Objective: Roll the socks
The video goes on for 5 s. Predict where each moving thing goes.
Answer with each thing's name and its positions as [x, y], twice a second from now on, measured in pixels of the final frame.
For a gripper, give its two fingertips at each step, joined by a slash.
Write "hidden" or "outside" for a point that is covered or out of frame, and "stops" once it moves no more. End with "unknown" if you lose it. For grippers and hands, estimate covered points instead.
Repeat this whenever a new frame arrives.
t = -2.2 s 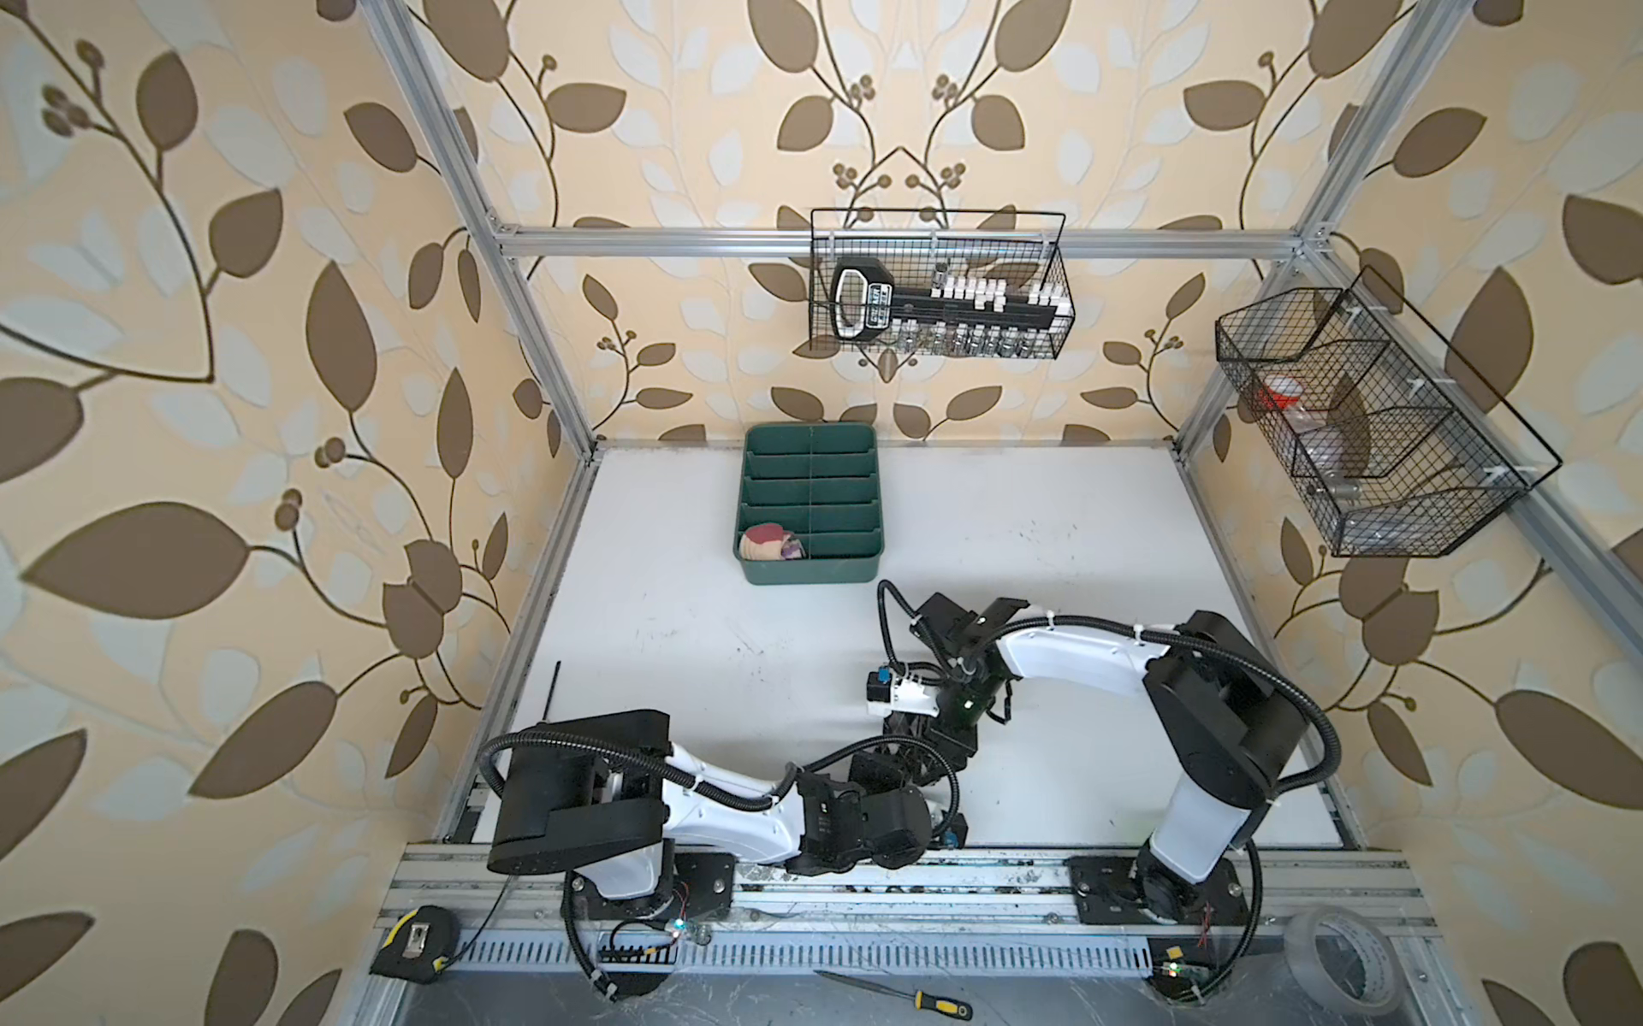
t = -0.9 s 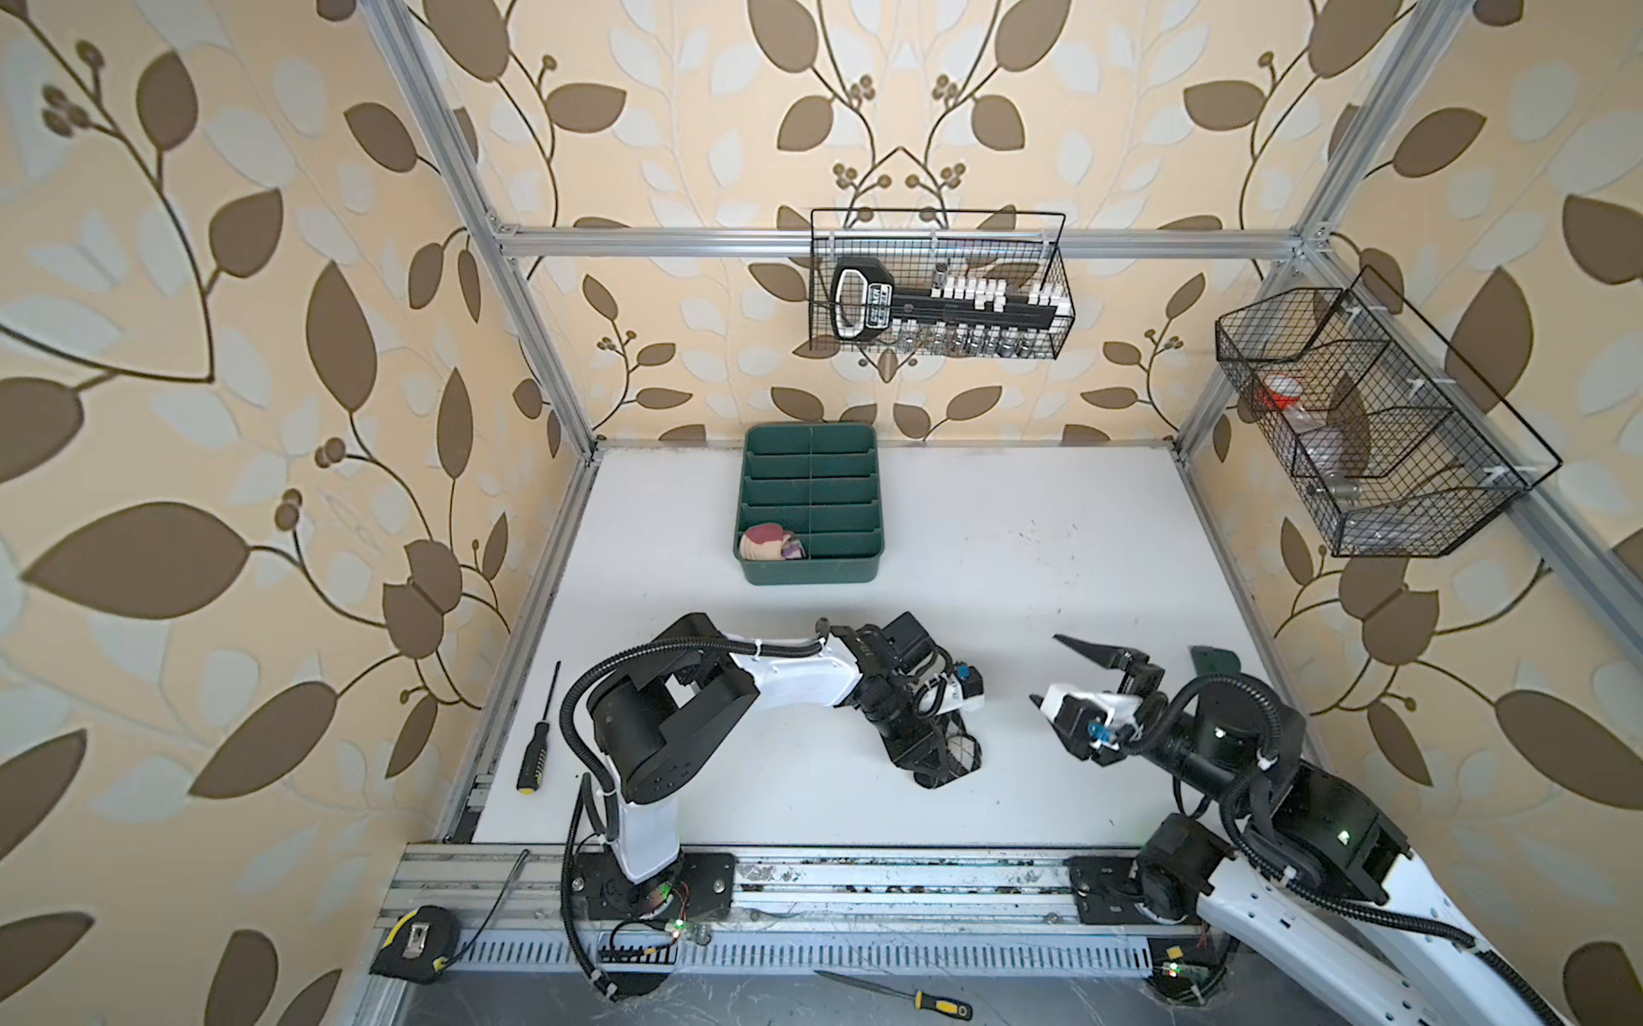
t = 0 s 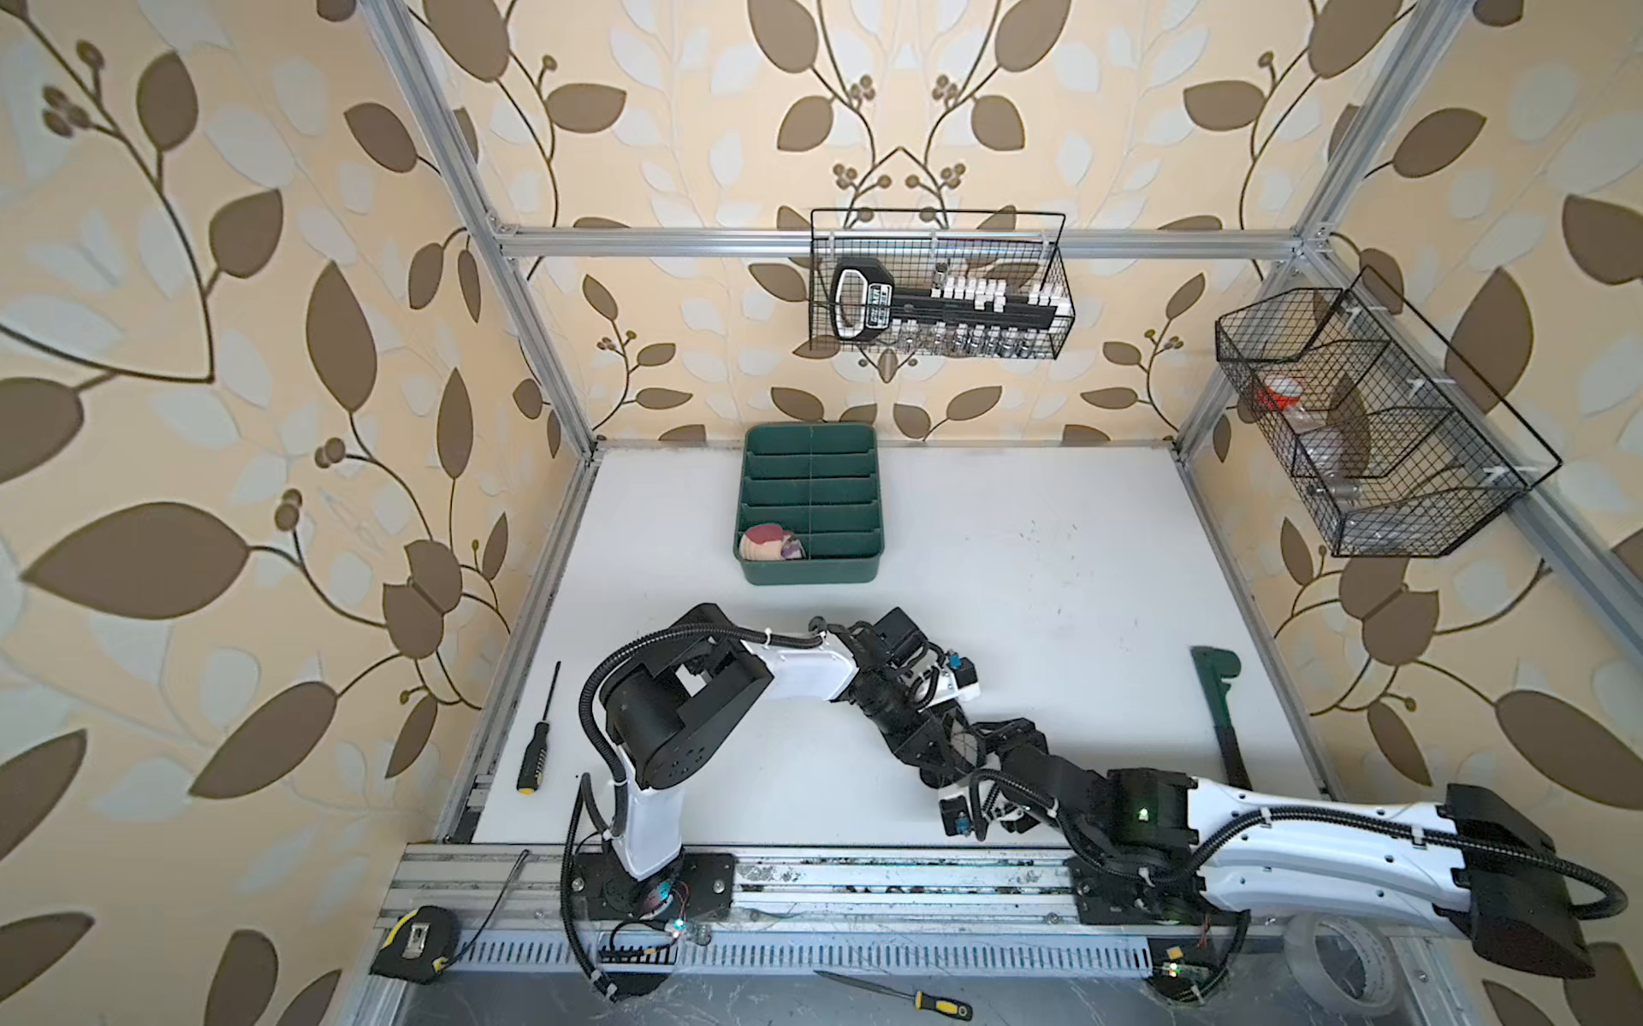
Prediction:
dark argyle socks: [942, 752] [938, 749] [933, 745] [927, 739] [902, 756] [907, 758] [914, 749] stops
robot's left gripper: [946, 764]/[951, 772] [947, 765]/[952, 772] [944, 763]/[950, 772] [888, 616]/[918, 666] [822, 582]/[846, 665] [861, 713]/[843, 795] [875, 754]/[852, 809] [891, 742]/[870, 790] [898, 737]/[885, 772] [899, 746]/[894, 762] [916, 753]/[912, 768]
robot's right gripper: [987, 776]/[975, 726] [978, 766]/[969, 723] [972, 755]/[969, 740] [965, 770]/[962, 757] [922, 788]/[920, 775] [907, 780]/[908, 769] [912, 767]/[914, 757] [920, 767]/[921, 758] [923, 773]/[924, 764] [926, 778]/[928, 766] [962, 700]/[982, 644]

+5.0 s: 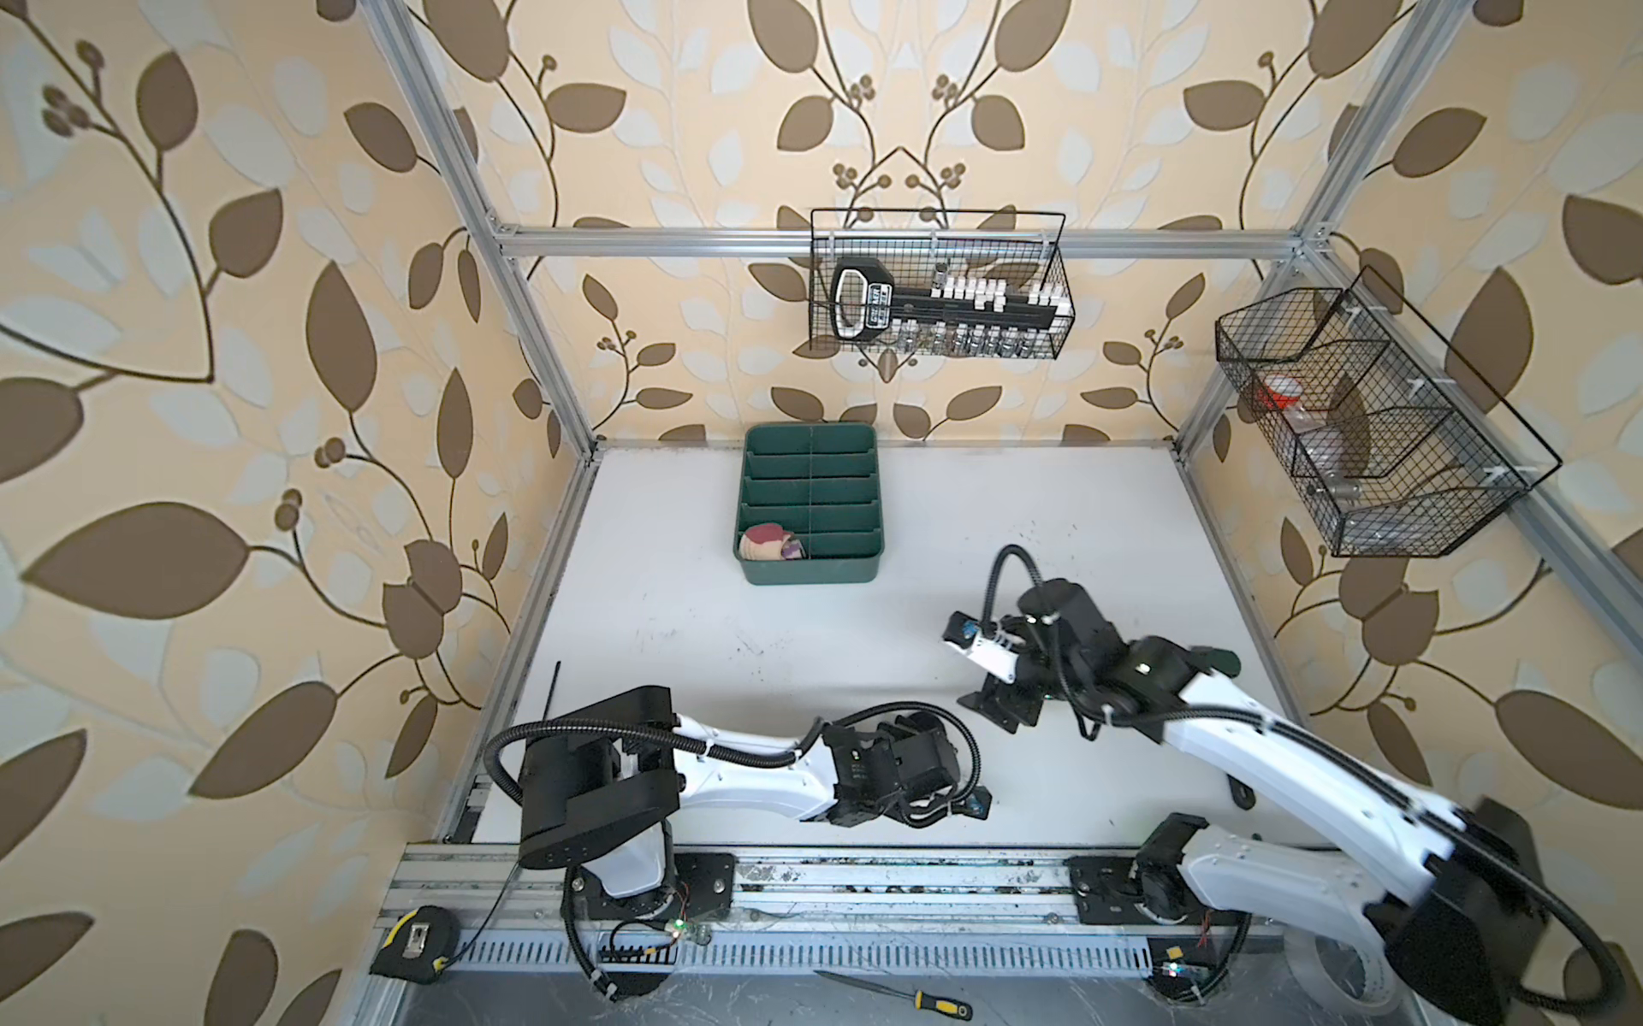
dark argyle socks: [919, 744] [943, 736] [952, 735] [952, 731] [947, 731] [940, 731] [933, 735] [923, 740] [913, 746] stops
robot's left gripper: [916, 753]/[912, 768] [947, 745]/[948, 760] [955, 740]/[959, 754] [956, 738]/[962, 755] [958, 743]/[964, 758] [959, 743]/[965, 759] [945, 735]/[958, 762] [864, 609]/[894, 650] [809, 604]/[838, 692] [877, 733]/[846, 802] [894, 747]/[869, 797]
robot's right gripper: [962, 700]/[983, 644] [1047, 661]/[1095, 609] [1031, 744]/[1044, 682] [996, 793]/[986, 734] [984, 761]/[981, 707] [978, 754]/[975, 718] [971, 753]/[970, 738] [965, 771]/[962, 756] [926, 772]/[925, 758] [909, 770]/[911, 760] [910, 771]/[912, 762]

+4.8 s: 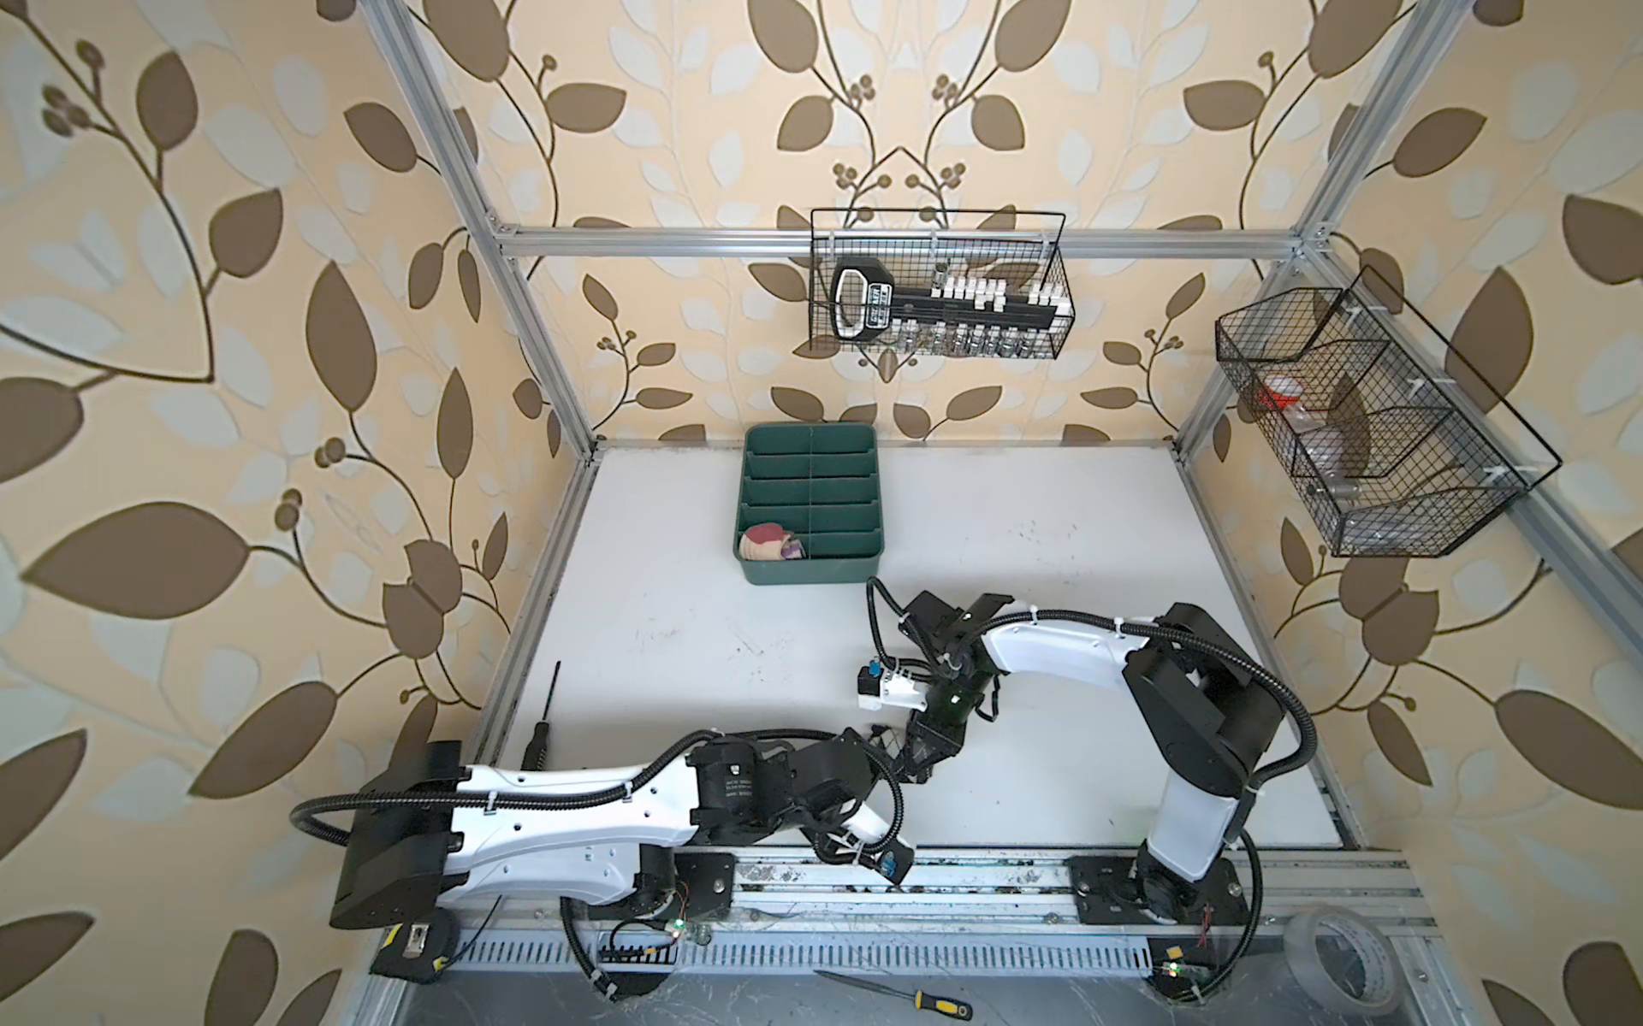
dark argyle socks: [906, 749] [904, 746] [904, 748] [904, 749] [904, 749] [902, 751] [900, 754] [899, 758] [893, 750] [866, 689] [843, 609]
robot's left gripper: [887, 758]/[853, 812] [891, 726]/[876, 779] [899, 735]/[887, 786] [902, 747]/[889, 806] [904, 753]/[889, 817] [909, 745]/[901, 796] [909, 752]/[907, 768] [911, 754]/[911, 766] [909, 754]/[909, 764] [889, 688]/[892, 697] [844, 544]/[847, 552]
robot's right gripper: [909, 771]/[912, 762] [914, 776]/[916, 767] [916, 778]/[918, 770] [916, 776]/[919, 768] [917, 775]/[920, 767] [919, 773]/[922, 765] [922, 769]/[925, 761] [926, 752]/[934, 727] [990, 650]/[1019, 619] [1039, 578]/[1084, 562] [1035, 564]/[1080, 547]

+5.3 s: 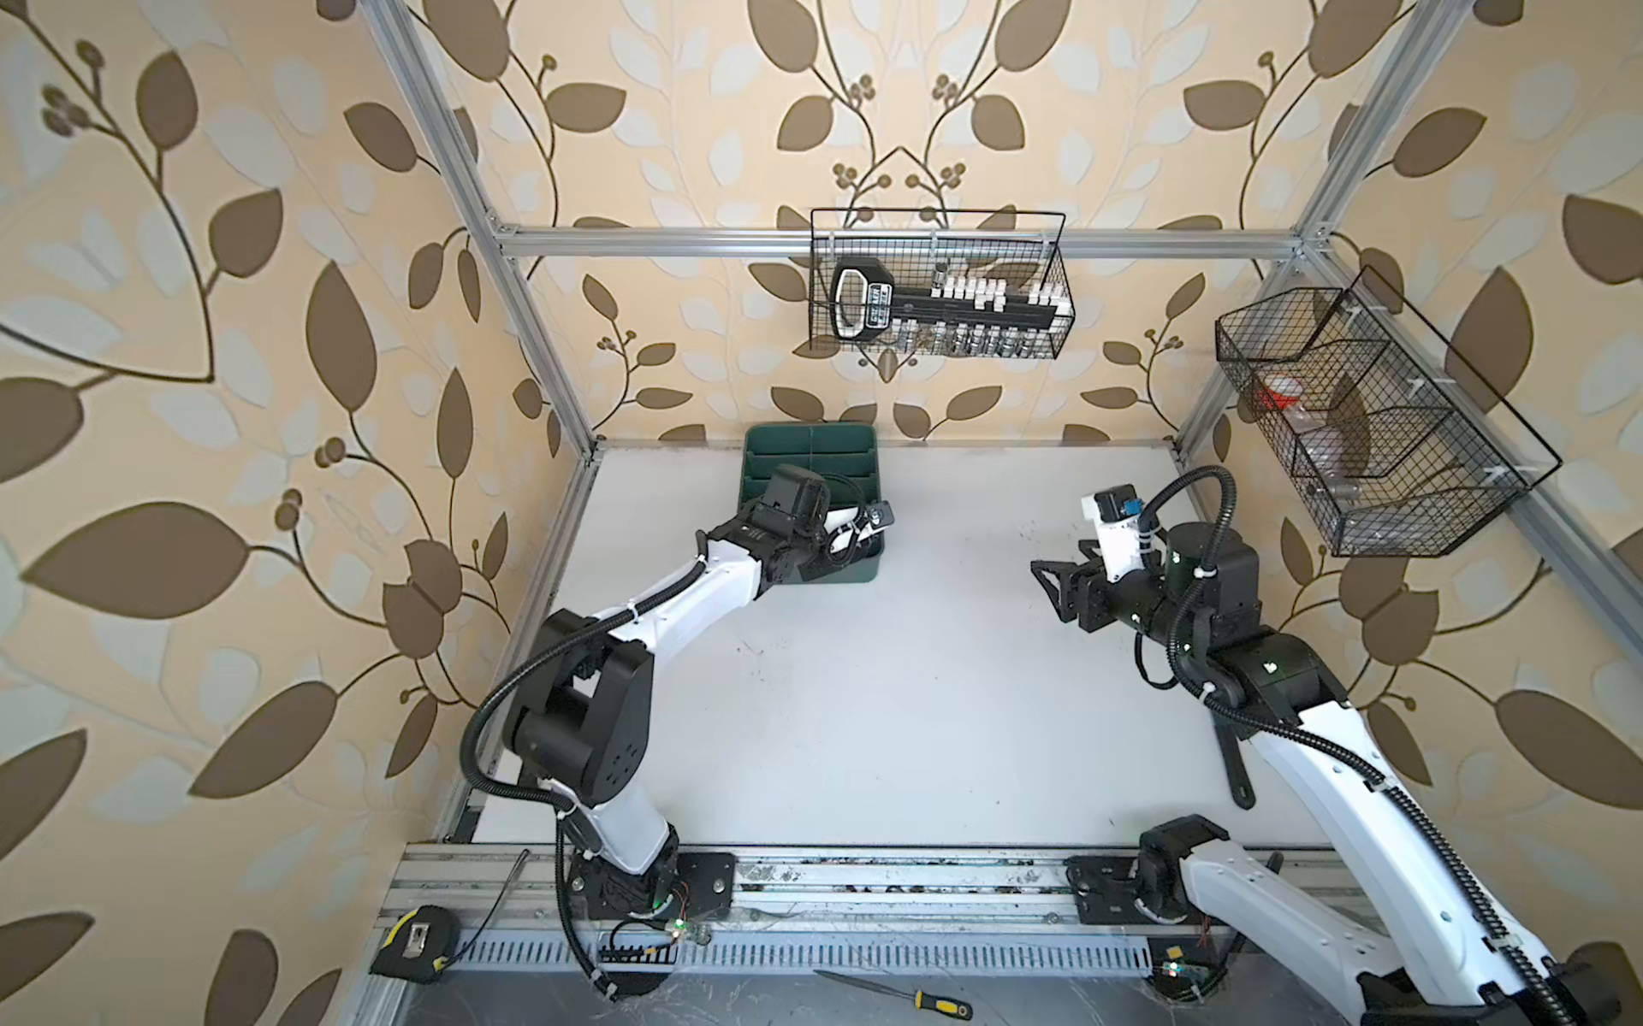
robot's left gripper: [841, 529]/[844, 536] [839, 489]/[841, 496] [845, 512]/[847, 519] [849, 524]/[849, 532] [851, 515]/[851, 536] [849, 503]/[851, 541] [842, 504]/[844, 560] [841, 500]/[845, 559] [833, 476]/[850, 534] [831, 501]/[845, 556] [834, 495]/[844, 550]
robot's right gripper: [1034, 565]/[1079, 546] [1023, 575]/[1066, 555] [1015, 583]/[1057, 561] [1011, 598]/[1051, 572] stops

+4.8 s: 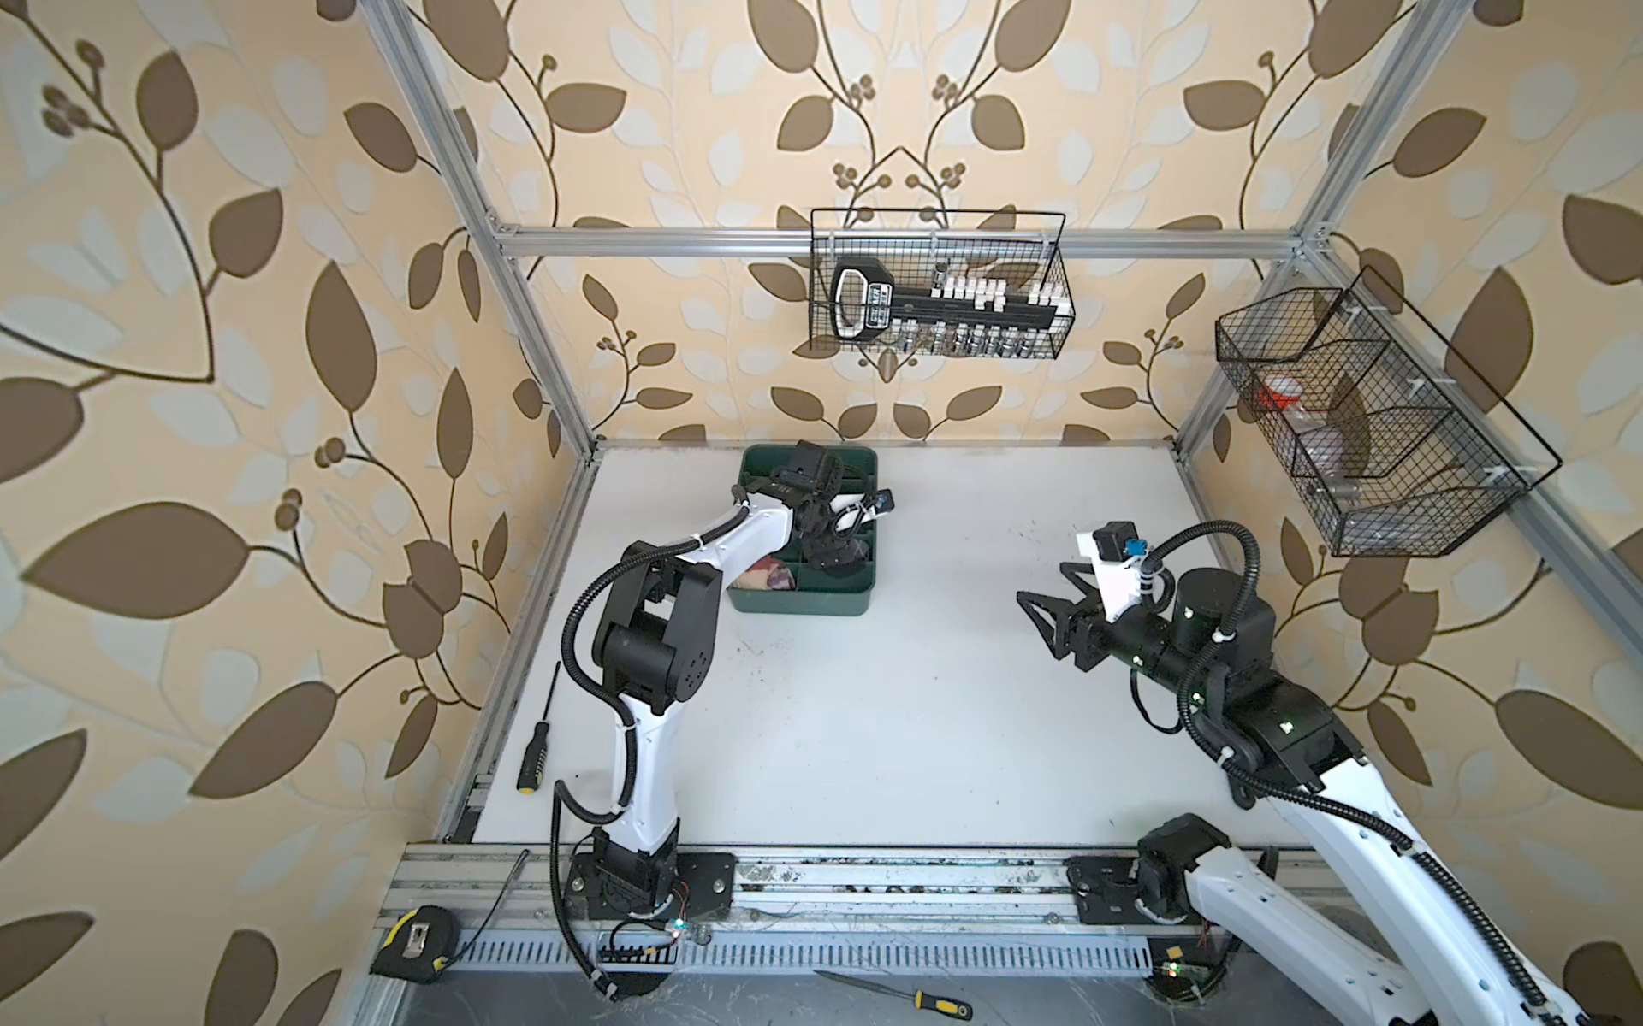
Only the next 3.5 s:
robot's left gripper: [832, 498]/[845, 553] [835, 494]/[844, 550] [834, 491]/[849, 546] [826, 456]/[851, 511] [568, 492]/[644, 476] [598, 633]/[662, 614] [637, 605]/[698, 593] [643, 610]/[702, 599]
robot's right gripper: [1019, 594]/[1060, 569] [1015, 603]/[1054, 578] [1020, 606]/[1059, 580] [1022, 605]/[1062, 580] [1098, 595]/[1150, 601] [1103, 616]/[1158, 624] [1084, 601]/[1150, 608] [1074, 599]/[1140, 603]

